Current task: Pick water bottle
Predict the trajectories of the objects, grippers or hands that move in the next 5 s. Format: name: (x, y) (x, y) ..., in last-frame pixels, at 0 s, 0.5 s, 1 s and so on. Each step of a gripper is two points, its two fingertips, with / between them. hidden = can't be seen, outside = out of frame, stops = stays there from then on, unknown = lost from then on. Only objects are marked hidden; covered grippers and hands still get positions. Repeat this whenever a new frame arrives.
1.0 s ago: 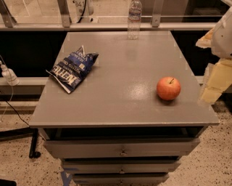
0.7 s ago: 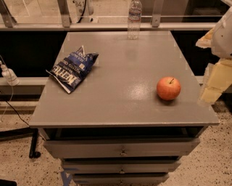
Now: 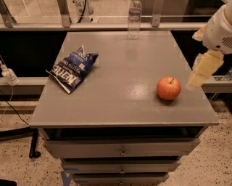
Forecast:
robot gripper: (189, 88)/(190, 79) (175, 66)/(177, 58) (162, 49)/(165, 42) (161, 49)/(164, 42) (153, 44)/(156, 38) (142, 38)/(146, 31) (131, 32)/(136, 25) (126, 31)/(131, 24) (123, 31)/(129, 23) (121, 30)/(129, 22) (123, 27)/(129, 21)

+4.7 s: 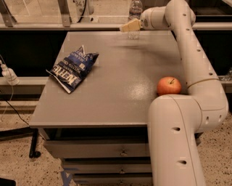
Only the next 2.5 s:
clear plastic water bottle: (134, 19) (132, 19) (132, 19) (134, 17) (141, 11) (149, 10)
robot gripper: (121, 29)/(129, 22) (124, 26)/(128, 20) (126, 24)/(129, 20) (130, 22)/(131, 18) (137, 17)/(138, 13) (146, 13)/(147, 10)

